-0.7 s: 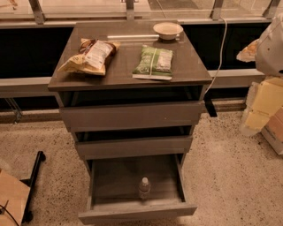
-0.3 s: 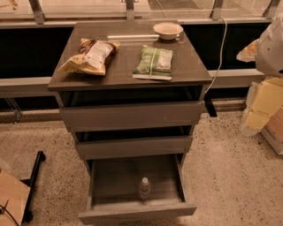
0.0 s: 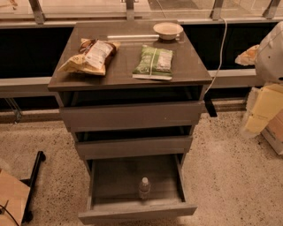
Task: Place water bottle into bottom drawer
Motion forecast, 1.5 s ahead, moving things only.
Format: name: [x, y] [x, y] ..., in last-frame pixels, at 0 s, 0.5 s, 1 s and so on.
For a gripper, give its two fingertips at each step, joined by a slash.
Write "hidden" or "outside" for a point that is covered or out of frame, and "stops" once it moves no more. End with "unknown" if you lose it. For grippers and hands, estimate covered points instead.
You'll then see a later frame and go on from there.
robot gripper: [237, 61]/[246, 134] [237, 67]/[246, 136] [234, 75]/[241, 139] [220, 90]/[224, 150]

